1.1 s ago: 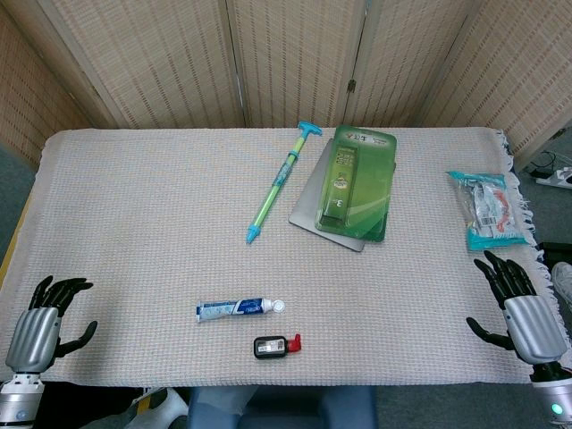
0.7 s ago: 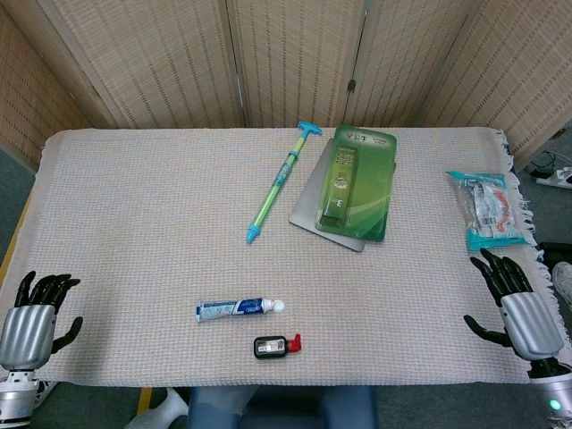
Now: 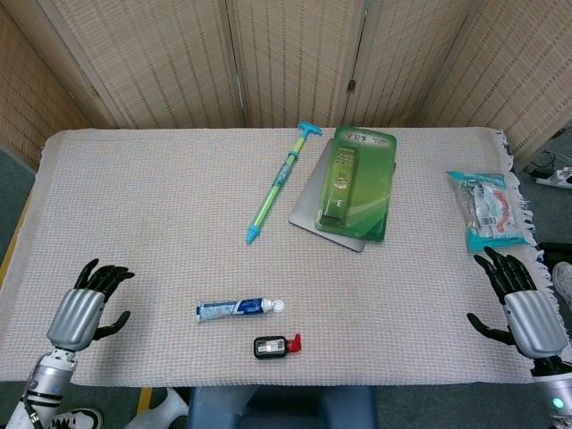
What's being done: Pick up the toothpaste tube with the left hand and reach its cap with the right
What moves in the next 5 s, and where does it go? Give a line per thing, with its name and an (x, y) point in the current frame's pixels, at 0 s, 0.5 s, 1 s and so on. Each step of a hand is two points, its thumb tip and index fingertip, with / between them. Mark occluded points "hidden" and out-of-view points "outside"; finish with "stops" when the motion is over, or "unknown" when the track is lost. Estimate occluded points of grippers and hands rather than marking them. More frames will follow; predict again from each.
blue and white toothpaste tube: (239, 308) (239, 308) (239, 308) (238, 306) (237, 301) (238, 293) (243, 283) (261, 284) (264, 289) (259, 290) (253, 288)
left robot hand: (129, 313)/(135, 274) (193, 325)/(211, 284) (211, 321)/(232, 284) (216, 317)/(231, 289) (215, 310)/(223, 292) (217, 303)/(222, 287) (221, 296)/(225, 281) (235, 297)/(239, 281) (239, 303)/(244, 286) (236, 302)/(241, 285) (232, 300)/(235, 283)
right robot hand: (468, 315)/(475, 256) (467, 312)/(474, 254) (469, 312)/(476, 254) (470, 312)/(477, 254) (471, 313)/(478, 255) (461, 311)/(466, 253) (433, 304)/(429, 246) (350, 296)/(330, 242) (317, 291)/(293, 237) (304, 286)/(277, 234) (293, 299)/(272, 240)

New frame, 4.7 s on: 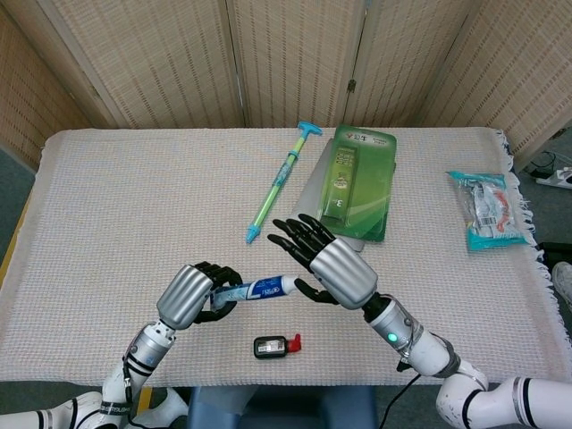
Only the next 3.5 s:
blue and white toothpaste tube: (256, 290) (250, 286) (253, 286) (251, 285) (248, 285) (245, 283) (227, 276) (202, 273)
left robot hand: (234, 302)/(239, 285) (230, 298)/(232, 282) (234, 298)/(236, 281) (232, 296)/(235, 279) (229, 296)/(232, 279) (225, 295)/(229, 278) (206, 290)/(209, 273) (182, 288)/(185, 271)
right robot hand: (296, 281)/(267, 236) (291, 315)/(275, 243) (273, 324)/(253, 248) (259, 327)/(237, 251) (251, 329)/(229, 253) (256, 326)/(235, 248) (291, 312)/(276, 233) (331, 301)/(323, 224)

